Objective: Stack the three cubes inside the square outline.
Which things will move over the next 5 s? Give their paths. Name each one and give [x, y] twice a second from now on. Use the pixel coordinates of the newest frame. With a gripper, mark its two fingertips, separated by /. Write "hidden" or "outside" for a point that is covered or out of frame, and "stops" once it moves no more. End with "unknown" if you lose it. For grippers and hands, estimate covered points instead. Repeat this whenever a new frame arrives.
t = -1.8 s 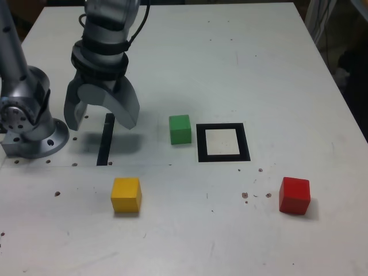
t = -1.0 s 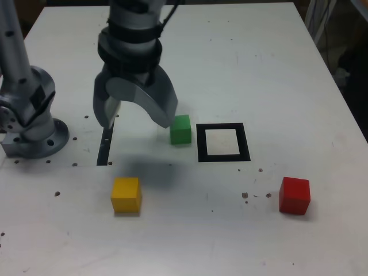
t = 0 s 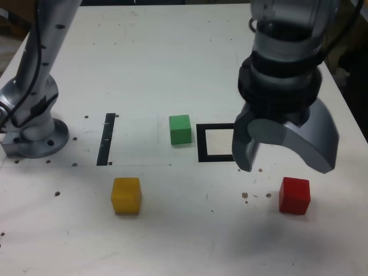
red cube: [294, 196] [294, 196] [293, 196] [284, 189] [261, 165] [238, 141] [220, 123] [225, 132] [228, 134] stops
gripper: [320, 179]/[252, 159] [321, 211]/[261, 188] [305, 216]/[262, 198] [293, 214]/[270, 204] [274, 193]/[260, 187] [240, 137]/[226, 133] [221, 139]/[208, 137] [227, 146]/[213, 144] [262, 155]/[214, 148] [247, 124]/[192, 116] [163, 137]/[107, 117]

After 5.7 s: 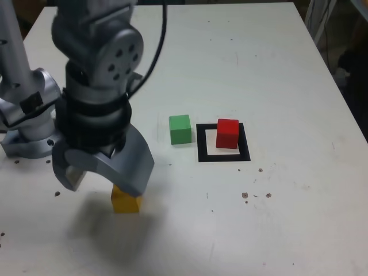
yellow cube: [127, 195] [127, 195] [127, 195] [126, 197] [125, 198] [126, 186] [163, 133] [206, 107] [224, 110] [228, 113] [228, 114]
gripper: [141, 195]/[83, 175] [147, 218]/[91, 200] [148, 218]/[105, 207] [149, 202]/[117, 197] [145, 199]/[117, 194] [137, 190]/[116, 185] [177, 134]/[156, 128] [218, 101]/[198, 97] [232, 110]/[214, 106] [235, 117]/[216, 112] [239, 119]/[217, 113]

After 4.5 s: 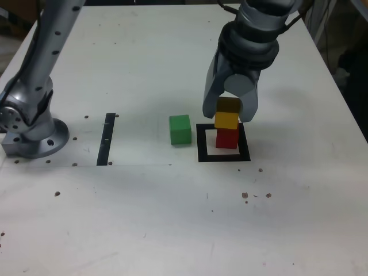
green cube: [181, 129] [181, 129] [181, 129] [181, 129] [181, 129] [181, 129] [180, 129] [177, 129] [175, 126] [177, 116] [188, 69]
gripper: [235, 117]/[216, 112] [238, 118]/[217, 113] [258, 126]/[215, 114] [231, 95]/[180, 81] [190, 112]/[141, 100] [194, 127]/[149, 116] [193, 137]/[155, 127] [173, 137]/[156, 133] [173, 135]/[160, 131] [180, 125]/[168, 122] [189, 67]/[176, 65]

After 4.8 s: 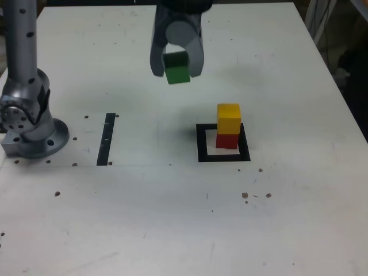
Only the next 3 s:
green cube: [177, 68] [210, 72] [227, 94] [229, 98] [230, 103] stops
gripper: [181, 74]/[167, 71] [214, 78]/[200, 76] [229, 99]/[216, 96] [234, 108]/[216, 104] [248, 110]/[217, 103] [264, 107]/[213, 95] [219, 79]/[163, 67]

